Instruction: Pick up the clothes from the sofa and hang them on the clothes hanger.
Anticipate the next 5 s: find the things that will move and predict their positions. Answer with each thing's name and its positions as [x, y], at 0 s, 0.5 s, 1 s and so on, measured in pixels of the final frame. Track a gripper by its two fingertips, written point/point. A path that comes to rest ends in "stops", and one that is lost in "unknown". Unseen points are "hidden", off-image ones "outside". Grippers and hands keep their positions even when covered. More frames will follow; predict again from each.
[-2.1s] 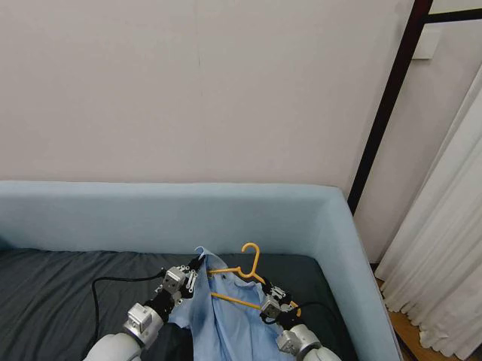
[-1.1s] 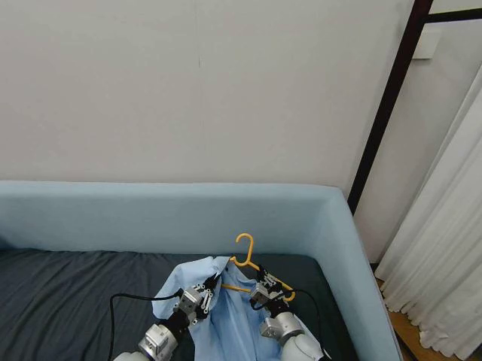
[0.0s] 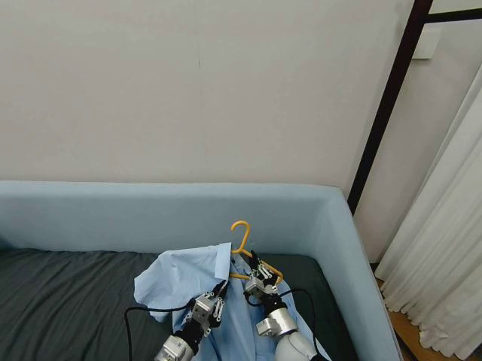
light blue shirt: [224, 316] [227, 311] [228, 311] [214, 321] [207, 327] [206, 330] [206, 332] [206, 331] [206, 330] [205, 333] [206, 335]
orange plastic hanger: [228, 261] [241, 252] [238, 253] [223, 262] [215, 268] [211, 271] [209, 274] [205, 269] [201, 268] [198, 274] [197, 278]
robot's left gripper: [224, 281]/[227, 283] [213, 270]/[232, 283] [183, 231]/[201, 256] [173, 258]/[176, 284] [185, 273]/[186, 294] [184, 287]/[184, 294] [179, 290]/[179, 292] [178, 286]/[178, 287] [174, 282]/[174, 283] [170, 288]/[170, 289] [170, 293]/[170, 293]
robot's right gripper: [252, 254]/[251, 255] [264, 245]/[263, 246] [262, 243]/[261, 244] [239, 250]/[238, 251] [233, 255]/[232, 256] [229, 257]/[228, 258] [227, 261]/[226, 262] [236, 262]/[223, 274] [258, 284]/[234, 296] [269, 288]/[247, 290] [270, 280]/[253, 285]

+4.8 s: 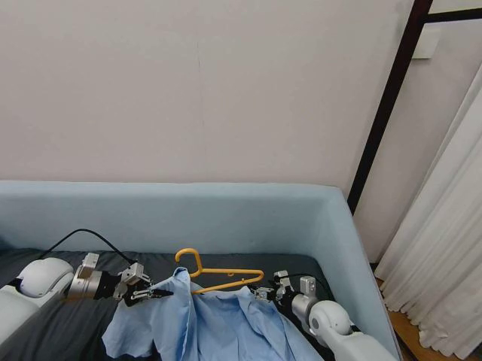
light blue shirt: [206, 335] [206, 335] [205, 335] [209, 333] [220, 327] [230, 321] [238, 314] [249, 305] [250, 292] [247, 288] [239, 290]
orange plastic hanger: [198, 278] [196, 278] [194, 277] [196, 276] [204, 279] [211, 279] [224, 272] [242, 252] [242, 233] [240, 229] [232, 231]
robot's left gripper: [170, 291]/[170, 292] [167, 293]/[167, 294] [165, 291]/[165, 292] [168, 289]/[168, 290] [170, 285]/[170, 286] [183, 290]/[182, 291] [194, 282]/[194, 282] [216, 268]/[216, 269] [214, 245]/[214, 246] [212, 237]/[212, 238] [204, 244]/[205, 245]
robot's right gripper: [269, 282]/[250, 285] [273, 287]/[257, 294] [270, 294]/[259, 299] [260, 296]/[258, 297] [272, 271]/[272, 271] [283, 245]/[283, 245] [280, 229]/[280, 229] [262, 243]/[262, 243] [243, 265]/[243, 265] [242, 276]/[241, 277] [238, 290]/[229, 318]

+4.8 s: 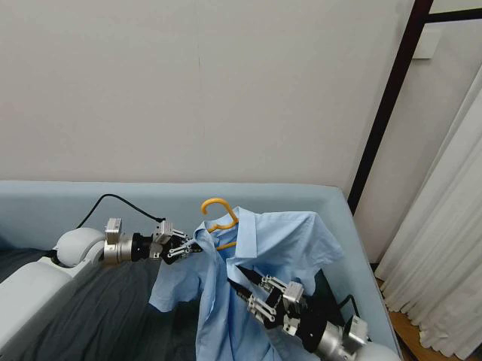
light blue shirt: [246, 288] [229, 292] [218, 300] [218, 310] [229, 317] [232, 319] [233, 319] [233, 318] [229, 308] [224, 305] [227, 304]
orange plastic hanger: [239, 229] [223, 233] [214, 245] [218, 260] [231, 271] [235, 275] [235, 275] [235, 273] [233, 256] [230, 253] [235, 253]
robot's left gripper: [210, 244]/[210, 245] [190, 245]/[190, 246] [180, 259]/[180, 260] [188, 270]/[188, 271] [203, 281]/[203, 281] [205, 278]/[205, 279] [207, 279]/[206, 280] [206, 274]/[205, 280] [188, 247]/[186, 269] [155, 228]/[152, 258] [152, 254]/[147, 276]
robot's right gripper: [241, 269]/[233, 280] [275, 244]/[256, 277] [295, 229]/[274, 256] [291, 253]/[280, 284] [279, 260]/[269, 290] [280, 270]/[276, 287] [284, 284]/[283, 287] [284, 287]/[284, 288] [284, 273]/[283, 275] [281, 274]/[281, 275] [286, 270]/[286, 272]

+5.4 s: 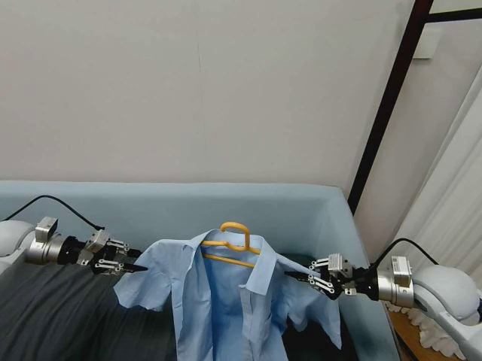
light blue shirt: [229, 304] [227, 299] [225, 293] [229, 289] [240, 287] [243, 288] [244, 289] [243, 290] [246, 289] [243, 285] [247, 275]
orange plastic hanger: [239, 253] [240, 247] [242, 241] [247, 237] [258, 236] [259, 236] [260, 237] [258, 238] [258, 238] [256, 232] [261, 220]
robot's left gripper: [147, 257]/[144, 267] [139, 261]/[139, 261] [133, 255]/[133, 256] [121, 225]/[118, 244] [177, 194]/[190, 220] [179, 220]/[205, 236] [183, 228]/[205, 235] [203, 229]/[207, 231] [215, 224]/[215, 224] [223, 240]/[224, 240] [224, 238]/[233, 244]
robot's right gripper: [288, 270]/[288, 272] [290, 267]/[289, 268] [296, 261]/[295, 262] [295, 260]/[295, 261] [307, 258]/[306, 260] [308, 258]/[308, 259] [308, 258]/[308, 260] [309, 259]/[308, 260] [307, 260]/[307, 261] [305, 259]/[304, 260] [308, 249]/[308, 250]

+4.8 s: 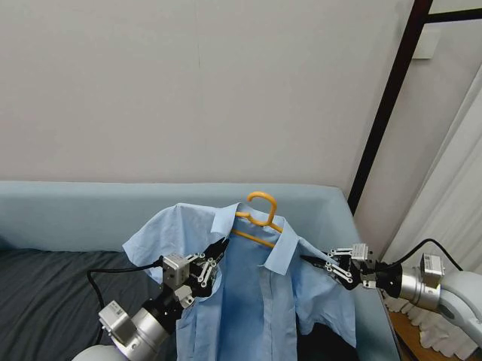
light blue shirt: [241, 283] [256, 261] [287, 237] [350, 209] [414, 180] [434, 165] [444, 154] [437, 164] [429, 174] [407, 147] [404, 138]
orange plastic hanger: [255, 229] [270, 202] [293, 156] [374, 114] [455, 73] [475, 64] [480, 63] [470, 82] [460, 101] [438, 78] [432, 65]
robot's left gripper: [223, 240]/[225, 241] [202, 235]/[223, 245] [155, 236]/[187, 239] [150, 236]/[182, 235] [157, 232]/[189, 232] [159, 227]/[190, 228] [161, 228]/[193, 229] [164, 229]/[195, 230] [166, 228]/[196, 229] [156, 230]/[186, 230] [154, 232]/[184, 232]
robot's right gripper: [305, 255]/[305, 256] [318, 229]/[318, 230] [340, 193]/[340, 194] [409, 153]/[408, 153] outside outside outside outside [480, 145]/[479, 145] [446, 126]/[444, 126] [435, 101]/[434, 101]

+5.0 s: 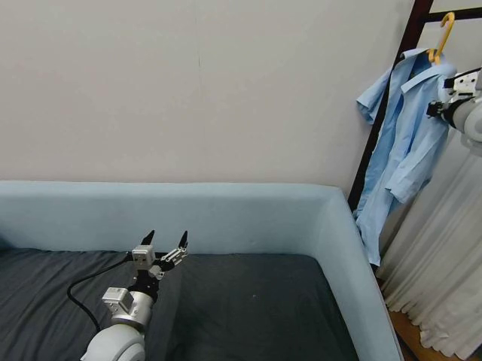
light blue shirt: [404, 138] [412, 132] [418, 134] [421, 140] [425, 135] [430, 135] [430, 146] [426, 157] [422, 164] [416, 157] [416, 155]
orange plastic hanger: [432, 65] [445, 52] [450, 50] [450, 57] [461, 49] [472, 47] [472, 52] [470, 55] [468, 58] stops
robot's left gripper: [154, 232]/[184, 232] [154, 232]/[184, 232] [154, 233]/[184, 233] [155, 233]/[185, 233] [155, 233]/[185, 233] [155, 234]/[185, 234] [154, 234]/[185, 234] [154, 234]/[184, 234] [157, 234]/[187, 233] [146, 244]/[177, 242] [150, 250]/[181, 247]
robot's right gripper: [435, 101]/[434, 101] [447, 87]/[446, 87] [462, 80]/[460, 81] [459, 97]/[458, 97] [467, 79]/[466, 79] [479, 85]/[478, 85] [477, 92]/[475, 92] outside/[467, 92] outside/[436, 80] [405, 119]/[364, 128] [369, 201]/[338, 205]

